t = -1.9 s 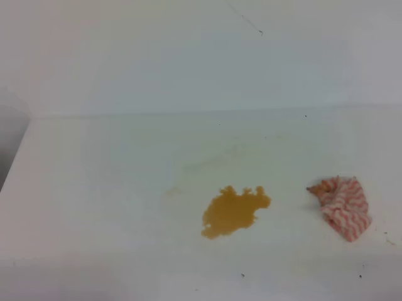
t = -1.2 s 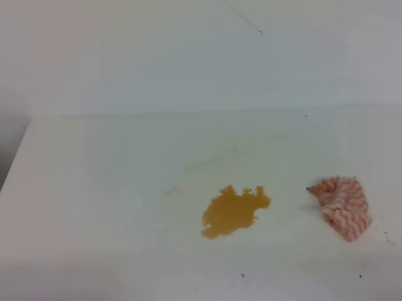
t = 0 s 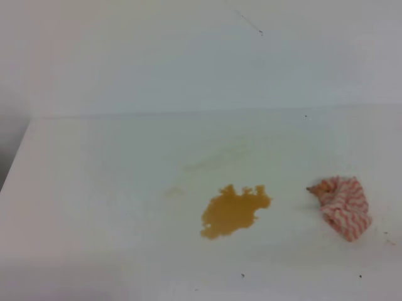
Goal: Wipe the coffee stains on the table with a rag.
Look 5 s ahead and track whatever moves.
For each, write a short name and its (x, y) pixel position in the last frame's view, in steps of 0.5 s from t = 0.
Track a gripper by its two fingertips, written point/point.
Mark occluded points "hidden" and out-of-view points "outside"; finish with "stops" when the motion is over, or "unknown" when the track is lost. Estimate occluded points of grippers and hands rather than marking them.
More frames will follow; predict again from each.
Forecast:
pink and white striped rag: (344, 206) (344, 206) (344, 206) (344, 206) (344, 206) (344, 206) (344, 207) (344, 207) (344, 208) (318, 198) (287, 184)
robot's right gripper: outside outside outside outside outside outside (360, 165)/(364, 163) (328, 188)/(365, 174) (331, 207)/(359, 196) (322, 175)/(327, 173) (285, 173)/(289, 172)

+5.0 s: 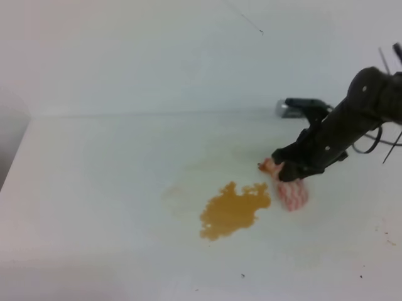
pink and white striped rag: (287, 184) (234, 209) (213, 219) (197, 230) (199, 225) (224, 194) (246, 158) (330, 178) (355, 202) (352, 212) (348, 217)
robot's right gripper: (285, 173)/(289, 172) (234, 213)/(238, 212) (210, 217)/(214, 216) (185, 199)/(189, 197) (190, 226)/(194, 224) (236, 192)/(239, 191) (244, 141)/(248, 140) (327, 155)/(331, 154) (354, 187)/(363, 185) (328, 187)/(372, 174) (343, 166)/(386, 146)

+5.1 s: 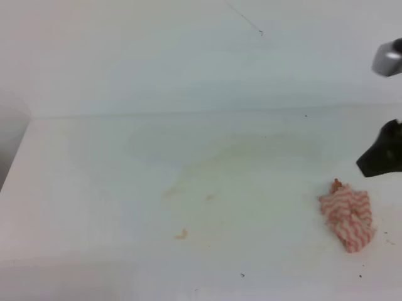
robot's right gripper: (354, 169)/(395, 146) (386, 231)/outside outside outside outside outside outside outside outside stops

